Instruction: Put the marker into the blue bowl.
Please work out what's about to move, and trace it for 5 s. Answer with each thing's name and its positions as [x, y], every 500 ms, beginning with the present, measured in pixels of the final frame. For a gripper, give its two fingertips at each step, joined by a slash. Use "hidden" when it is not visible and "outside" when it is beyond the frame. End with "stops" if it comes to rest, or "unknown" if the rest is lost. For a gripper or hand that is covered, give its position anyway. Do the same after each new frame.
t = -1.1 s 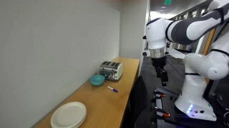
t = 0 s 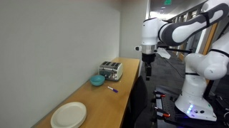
white marker with purple cap: [113, 89] [113, 89] [113, 89] [113, 89] [113, 89] [113, 89] [112, 89] [110, 86] [108, 80] [106, 75] [104, 73]
gripper: [146, 73]/[147, 80] [133, 71]/[130, 76] [125, 78]/[121, 82] [118, 83]/[114, 87] [115, 86]/[111, 90] [114, 88]/[111, 91] [113, 89]/[112, 90] [111, 87]/[110, 87] [109, 80]/[108, 81] [107, 75]/[107, 76] [104, 73]/[103, 73]

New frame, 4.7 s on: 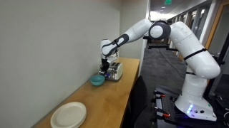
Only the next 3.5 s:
white marker with purple cap: [104, 74] [103, 72] [102, 73] [101, 73] [99, 75] [97, 81] stops
gripper: [106, 74]/[105, 74] [104, 72]/[103, 73] [104, 72]/[103, 73] [102, 73]/[101, 74] [100, 76]/[99, 76] [100, 72]/[96, 74] [99, 69]/[94, 72] [102, 68]/[97, 71]

